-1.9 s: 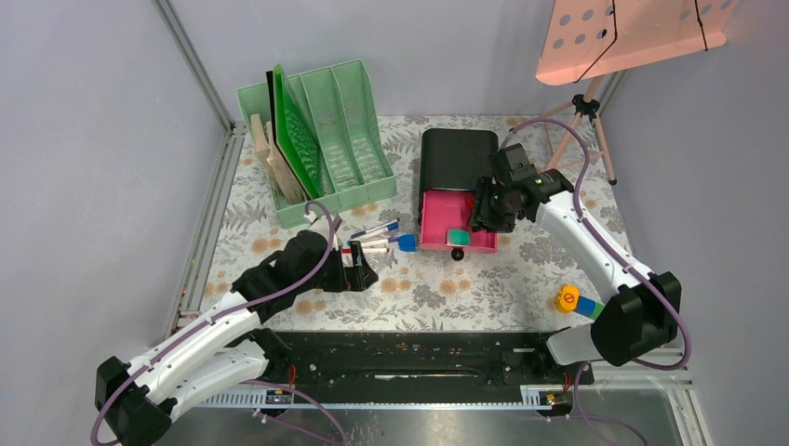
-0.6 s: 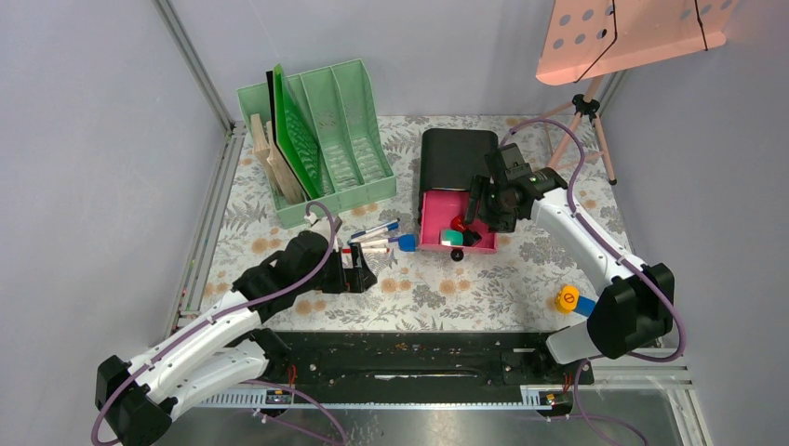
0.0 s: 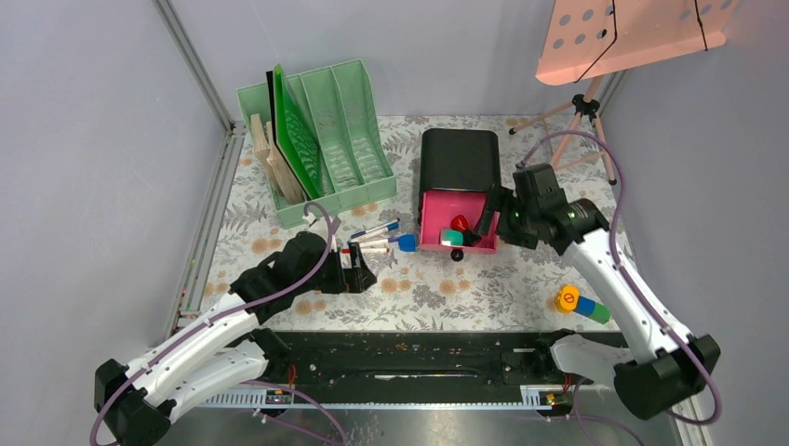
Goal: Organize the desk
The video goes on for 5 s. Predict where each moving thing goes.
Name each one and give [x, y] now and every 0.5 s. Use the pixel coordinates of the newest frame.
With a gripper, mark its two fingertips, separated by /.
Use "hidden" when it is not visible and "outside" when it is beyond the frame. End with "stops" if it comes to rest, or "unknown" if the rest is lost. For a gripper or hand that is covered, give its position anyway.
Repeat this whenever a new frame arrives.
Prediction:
blue eraser block: [407, 243] [407, 243] [407, 243] [407, 243] [407, 246] [405, 263] [404, 280] [402, 291] stops
robot's left gripper: [346, 279]/[376, 279] [354, 281]/[384, 281] [387, 255]/[414, 255] [405, 229]/[411, 228] [413, 232]/[415, 231] [408, 255]/[411, 255] [407, 282]/[409, 282] [393, 273]/[412, 272] [379, 284]/[409, 284] [390, 289]/[423, 296] [390, 291]/[421, 298]
robot's right gripper: [475, 230]/[505, 239] [492, 280]/[524, 292] [492, 298]/[524, 311] stops

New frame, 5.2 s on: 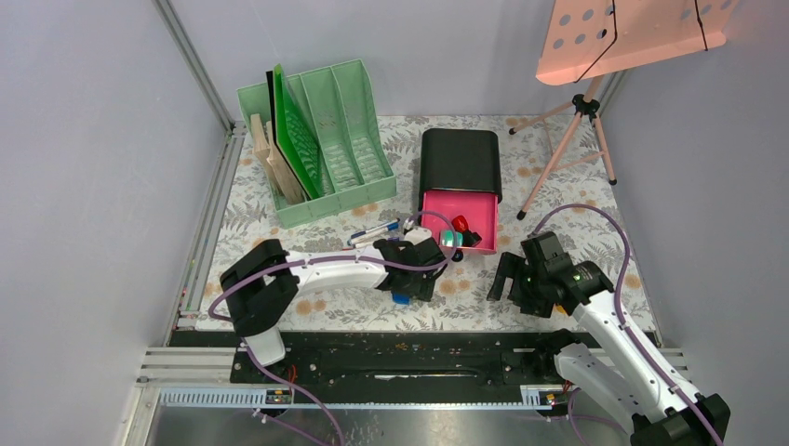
robot's left gripper: [394, 290]/[423, 296] [396, 289]/[423, 295] [383, 292]/[414, 297] [387, 293]/[415, 296] [392, 295]/[413, 298] [389, 297]/[407, 300] [393, 293]/[411, 295] [393, 292]/[410, 295] [406, 279]/[422, 286] [440, 234]/[458, 240] [431, 214]/[449, 218]

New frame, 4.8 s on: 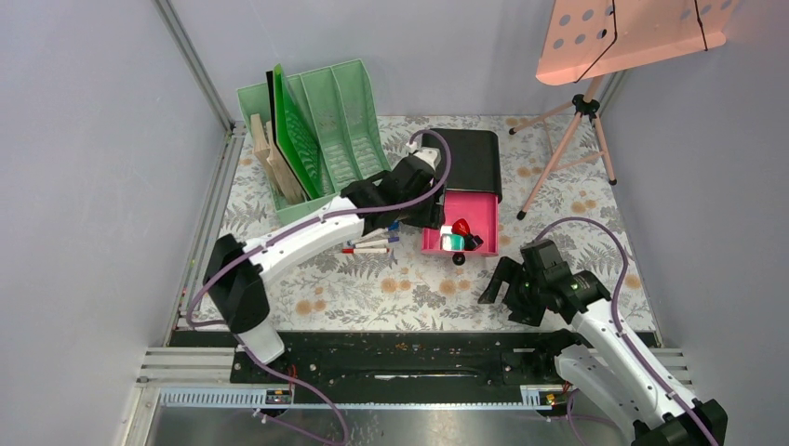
robot's left gripper: [426, 217]/[444, 221] [436, 209]/[454, 213] [440, 209]/[458, 213] [442, 208]/[462, 212] [441, 204]/[466, 210] [406, 179]/[437, 187] [348, 229]/[381, 229] [342, 257]/[374, 254] [341, 260]/[373, 256] stops
robot's right gripper: [479, 301]/[508, 317] [477, 300]/[506, 316] [478, 300]/[506, 316] [478, 300]/[506, 316] [478, 300]/[506, 316] [477, 292]/[506, 306] [469, 277]/[496, 288] [456, 271]/[480, 278] [452, 266]/[472, 269] [451, 262]/[469, 265] [453, 259]/[465, 262]

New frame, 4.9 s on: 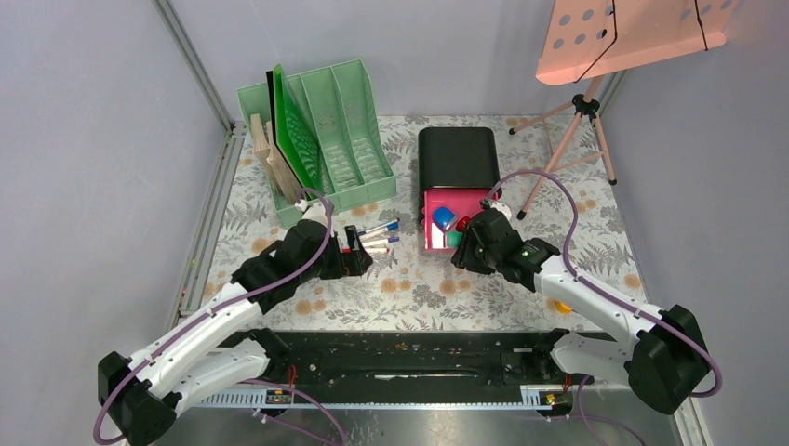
red and black stamp: [469, 230] [469, 225] [467, 215] [460, 203] hidden hidden hidden hidden hidden hidden hidden
blue eraser block: [444, 218] [444, 214] [443, 204] [439, 194] [434, 187] hidden hidden hidden hidden hidden hidden
teal eraser block: [455, 239] [455, 233] [453, 224] [449, 211] [444, 202] hidden hidden hidden hidden hidden hidden
pink drawer with black knob: [461, 221] [461, 216] [459, 208] [454, 198] [449, 190] [446, 179] [446, 169] stops
robot's right gripper: [453, 259]/[465, 262] [453, 256]/[465, 259] [451, 243]/[464, 246] [446, 232]/[458, 235] [441, 221]/[453, 224] [435, 208]/[448, 212] [436, 198]/[448, 203] [433, 194]/[458, 204] [441, 213]/[471, 222] [432, 214]/[462, 221] [433, 212]/[458, 219]

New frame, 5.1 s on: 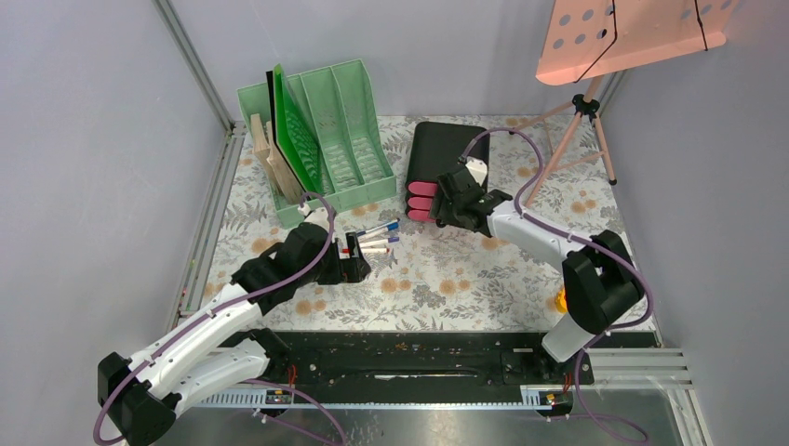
pink drawer with black knob: [446, 169] [450, 168] [450, 168] [450, 168] [451, 166] [451, 166] [451, 166] [454, 168] [459, 171] [464, 172] [466, 174]
pink drawer with black knob: [445, 185] [449, 184] [449, 184] [449, 184] [450, 182] [450, 182] [450, 182] [452, 187] [459, 200] [465, 212] [471, 218]
robot's right gripper: [433, 211]/[455, 218] [439, 215]/[446, 217] [440, 214]/[458, 218] [439, 212]/[456, 214] [441, 214]/[456, 215] [440, 206]/[460, 208] [443, 204]/[456, 205] [446, 209]/[459, 210] [454, 222]/[467, 223] [462, 235]/[475, 235] [469, 244]/[482, 244]

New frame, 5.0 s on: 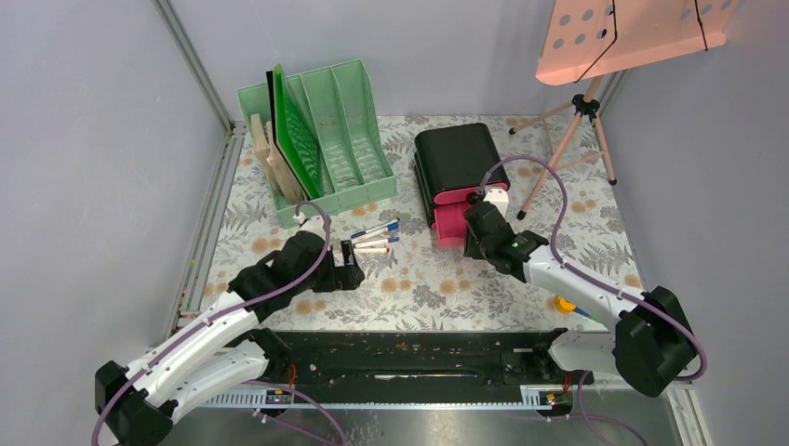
robot's left gripper: [331, 277]/[363, 275] [331, 277]/[363, 275] [331, 277]/[363, 275] [331, 278]/[364, 277] [339, 267]/[372, 274] [361, 255]/[388, 266] [374, 251]/[394, 262] [371, 252]/[388, 262] [372, 245]/[387, 255] [366, 242]/[380, 250] [367, 246]/[379, 252]
robot's right gripper: [469, 244]/[481, 244] [477, 249]/[501, 251] [481, 249]/[508, 252] [487, 251]/[515, 255] [488, 266]/[516, 271] [488, 271]/[517, 277] stops

